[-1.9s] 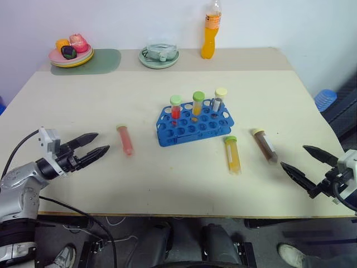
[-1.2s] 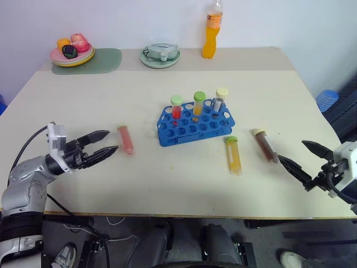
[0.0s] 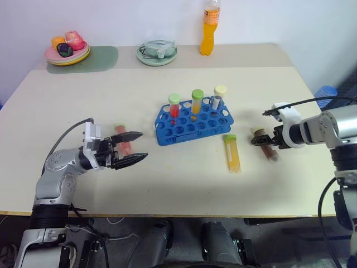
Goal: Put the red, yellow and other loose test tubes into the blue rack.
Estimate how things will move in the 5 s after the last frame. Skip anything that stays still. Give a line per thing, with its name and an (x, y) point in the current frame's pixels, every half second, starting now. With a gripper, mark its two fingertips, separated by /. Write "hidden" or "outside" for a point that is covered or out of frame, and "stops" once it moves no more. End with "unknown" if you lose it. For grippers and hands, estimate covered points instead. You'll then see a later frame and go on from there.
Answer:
brown test tube with cream cap: (266, 145) (241, 132) (216, 120) (211, 106) (216, 106) (218, 107) (219, 107) (220, 107) (218, 108) (217, 113) (219, 114)
yellow test tube with green cap: (233, 154) (231, 153) (230, 153) (229, 153) (228, 152) stops
left gripper: (143, 133)/(148, 154) (142, 134)/(148, 154) (142, 134)/(148, 155) (145, 133)/(151, 153) (149, 133)/(155, 152) (150, 131)/(157, 151) (150, 131)/(157, 151) (151, 130)/(158, 150) (151, 132)/(158, 151) stops
right gripper: (251, 141)/(255, 143) (228, 129)/(234, 126) (204, 116)/(213, 108) (201, 99)/(215, 92) (207, 98)/(221, 95) (210, 98)/(225, 96) (212, 98)/(226, 96) (214, 98)/(228, 96) (211, 100)/(225, 98) (208, 99)/(227, 92) (216, 104)/(242, 90)

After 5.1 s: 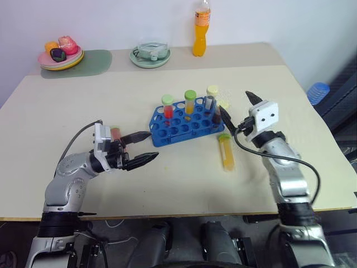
yellow test tube with green cap: (226, 152) (226, 152) (232, 152) (215, 131) (198, 109) (191, 97) (193, 108) (195, 107) (190, 110) (191, 113) (191, 117)
left gripper: (152, 133)/(159, 153) (160, 132)/(166, 152) (160, 133)/(166, 153) (158, 133)/(165, 153) (157, 133)/(165, 153) (153, 131)/(161, 149) (149, 128)/(158, 146) (141, 135)/(150, 151) (138, 135)/(147, 151) (138, 133)/(148, 149) (134, 129)/(143, 142)
right gripper: (219, 106)/(245, 91) (218, 131)/(224, 134) (223, 144)/(226, 147) (205, 122)/(213, 121) (186, 101)/(199, 95) (181, 88)/(196, 84) (185, 101)/(198, 98) (187, 99)/(200, 97) (182, 102)/(196, 99) (184, 105)/(198, 99) (183, 117)/(203, 101)

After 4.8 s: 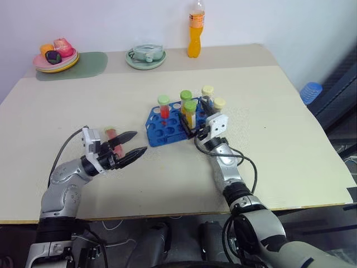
yellow test tube with green cap: (191, 116) (192, 117) (193, 118) (197, 119) stops
red test tube with pale green cap: (114, 142) (114, 142) (114, 141) (118, 140) (114, 134) (105, 125) (146, 104) (172, 111) (179, 114) stops
left gripper: (137, 132)/(147, 147) (130, 124)/(136, 134) (123, 116)/(125, 121) (123, 126)/(123, 130) (123, 128)/(121, 132) (115, 122)/(114, 126) (147, 101)/(152, 106) (170, 107)/(179, 112) (177, 110)/(184, 116) stops
right gripper: (178, 112)/(200, 99) (191, 125)/(207, 104) (203, 137)/(214, 109) (203, 141)/(211, 111) (201, 142)/(210, 112) (201, 144)/(209, 114) (212, 148)/(227, 126) (222, 156)/(243, 139) (228, 160)/(251, 145) (226, 159)/(249, 143) (226, 159)/(248, 142)

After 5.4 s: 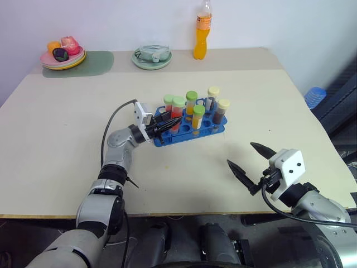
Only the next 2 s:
left gripper: (175, 111)/(183, 117) (175, 111)/(183, 117) (177, 112)/(185, 119) (175, 114)/(186, 125) (170, 112)/(185, 130)

